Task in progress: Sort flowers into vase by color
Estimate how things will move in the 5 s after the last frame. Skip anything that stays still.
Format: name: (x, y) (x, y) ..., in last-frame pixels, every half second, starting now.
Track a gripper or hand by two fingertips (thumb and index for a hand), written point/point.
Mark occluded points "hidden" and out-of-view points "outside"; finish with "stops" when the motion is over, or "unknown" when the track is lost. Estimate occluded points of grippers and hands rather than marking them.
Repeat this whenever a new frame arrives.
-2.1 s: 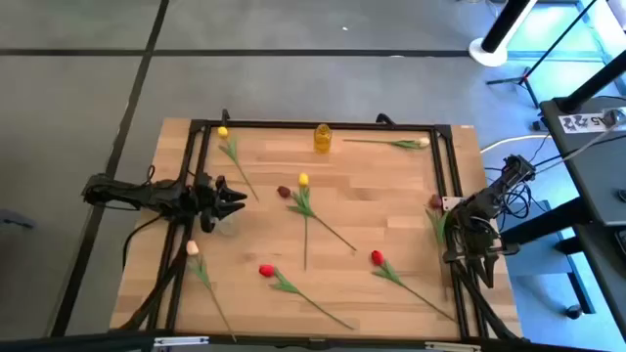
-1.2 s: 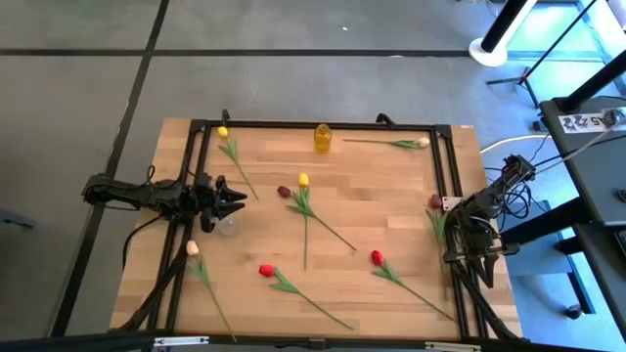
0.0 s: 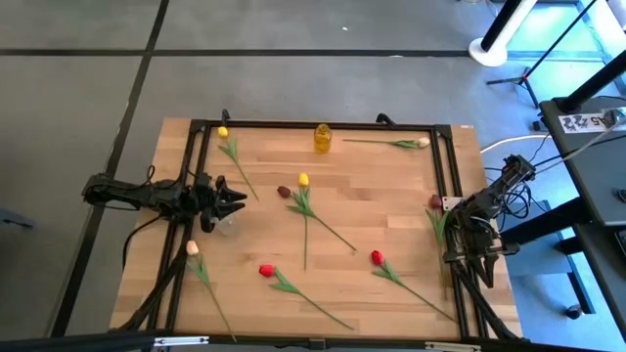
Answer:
yellow tulip: (235, 159) (235, 159) (235, 159) (235, 159) (235, 159) (235, 159) (235, 159) (235, 159) (249, 149) (282, 127) (279, 158)
robot's left gripper: (246, 198)/(244, 206) (246, 198)/(244, 206) (245, 193)/(242, 200) (220, 168)/(216, 179) (262, 137)/(269, 143) (243, 127)/(253, 126) (224, 147)/(233, 144) (227, 152)/(235, 147) (244, 143)/(244, 143) (284, 119)/(284, 119) (279, 165)/(279, 165)

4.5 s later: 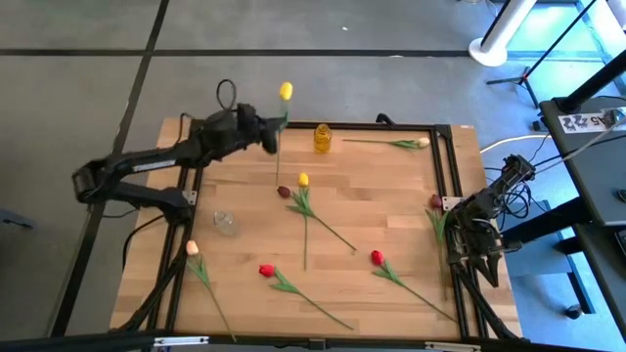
yellow tulip: (282, 127) (279, 158) (272, 179) (256, 187) (241, 195) (229, 191) (217, 188) (213, 185) (218, 187) (218, 194) (222, 200)
robot's left gripper: (284, 119)/(284, 119) (279, 165)/(279, 165) (291, 177)/(291, 177) (267, 179)/(267, 179) (241, 193)/(241, 193) (222, 198)/(222, 198) (230, 198)/(230, 199) (218, 185)/(218, 185) (223, 191)/(223, 192) (220, 195)/(220, 198) (213, 200)/(212, 206)
robot's right gripper: (498, 287)/(496, 288) (502, 286)/(500, 286) (491, 286)/(489, 286) (440, 249)/(438, 248) (408, 193)/(407, 193) (382, 199)/(382, 199) (328, 205)/(328, 204) (323, 186)/(324, 185) (320, 189)/(321, 188) (318, 203)/(320, 199) (319, 210)/(326, 197)

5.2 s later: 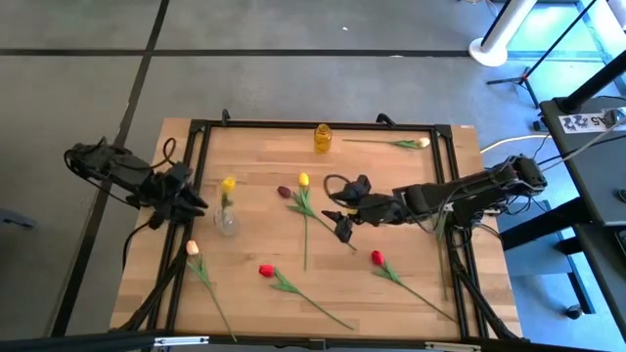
yellow tulip: (304, 214) (304, 214) (304, 214) (303, 214) (298, 218) (296, 219) (296, 219) (296, 219) (295, 219) (302, 203) (304, 196)
dark purple tulip: (312, 215) (312, 215) (311, 214) (311, 214) (333, 210) (342, 213) (344, 220) (346, 228) (330, 218) stops
robot's left gripper: (206, 208)/(203, 214) (186, 185)/(182, 190) (175, 140)/(173, 145) (177, 135)/(176, 140) (180, 135)/(180, 140) (192, 147)/(193, 152) (192, 145)/(192, 150) (192, 146)/(192, 150) (193, 155)/(192, 160) (191, 153)/(189, 159) (213, 137)/(211, 150)
robot's right gripper: (322, 211)/(329, 197) (310, 223)/(317, 213) (310, 218)/(315, 207) (308, 217)/(310, 214) (323, 205)/(323, 204) (344, 231)/(351, 228) (294, 217)/(306, 213) (297, 205)/(307, 203) (293, 198)/(297, 196) (286, 179)/(287, 179) (288, 159)/(288, 159)

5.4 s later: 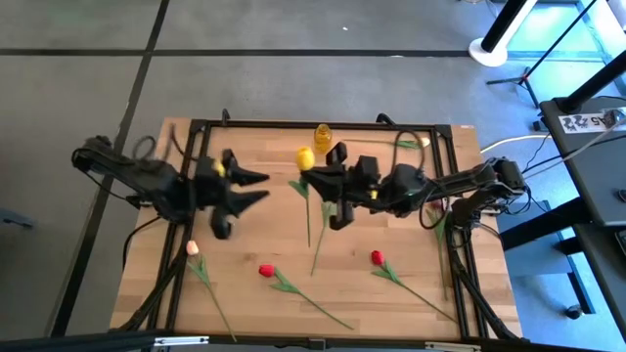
yellow tulip: (305, 190) (304, 199) (298, 198) (246, 202) (201, 204) (195, 204) (198, 205) (205, 210) (224, 209) (231, 210) (232, 212)
robot's left gripper: (268, 178)/(267, 192) (302, 195)/(302, 211) (304, 187)/(305, 195) (267, 194)/(267, 194) (201, 205)/(201, 205) (211, 207)/(211, 207) (210, 204)/(210, 204) (208, 208)/(206, 212) (187, 207)/(182, 216) (187, 238)/(188, 246) (193, 269)/(198, 277)
robot's right gripper: (302, 169)/(302, 169) (294, 188)/(294, 188) (291, 187)/(291, 187) (298, 198)/(297, 176) (297, 193)/(302, 172) (294, 193)/(301, 173) (293, 195)/(301, 176) (294, 193)/(304, 176) (297, 188)/(308, 173) (308, 192)/(319, 175) (312, 206)/(320, 188)

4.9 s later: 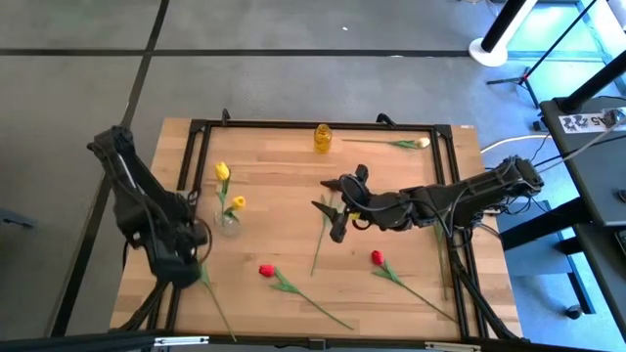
pale pink tulip: (207, 284) (207, 284) (207, 284) (206, 279) (213, 265) (226, 246) (222, 225) (199, 206) (204, 208) (208, 211) (208, 214)
robot's left gripper: (193, 262)/(196, 271) (198, 280)/(206, 285) (194, 268)/(203, 272) (200, 269)/(209, 272) (211, 285)/(211, 286) (253, 267)/(253, 267) (216, 213)/(216, 213) (199, 203)/(199, 203) (202, 206)/(202, 206) stops
robot's right gripper: (312, 203)/(320, 185) (315, 209)/(323, 191) (317, 212)/(325, 195) (318, 217)/(324, 199) (319, 216)/(326, 199) (321, 211)/(328, 194) (323, 202)/(333, 185) (323, 203)/(332, 187) (322, 202)/(332, 187) (321, 205)/(331, 189) (321, 208)/(330, 192)

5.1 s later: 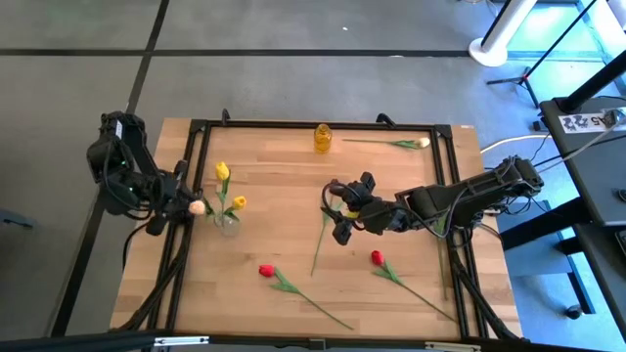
pale pink tulip: (394, 143) (394, 143) (394, 143) (394, 143) (394, 142) (394, 141) (394, 140) (391, 136) (365, 121) (318, 138) (297, 181)
human hand: outside outside outside outside outside outside (385, 315)/(399, 321) (380, 324)/(393, 329) (374, 336)/(386, 339) outside outside
robot's left gripper: (204, 206)/(202, 211) (193, 195)/(191, 203) (177, 115)/(178, 120) (194, 131)/(196, 136) (202, 137)/(205, 142) (211, 123)/(216, 127) (233, 116)/(236, 121) (228, 111)/(230, 115) (226, 129)/(227, 136) (247, 134)/(246, 145) (279, 179)/(275, 191)
robot's right gripper: (321, 208)/(330, 192) (321, 201)/(331, 186) (326, 165)/(337, 154) (351, 111)/(364, 115) (377, 119)/(387, 129) (389, 140)/(396, 151) (393, 138)/(398, 147) (397, 140)/(397, 140) (373, 115)/(374, 115) (301, 141)/(301, 141) (299, 191)/(299, 191)

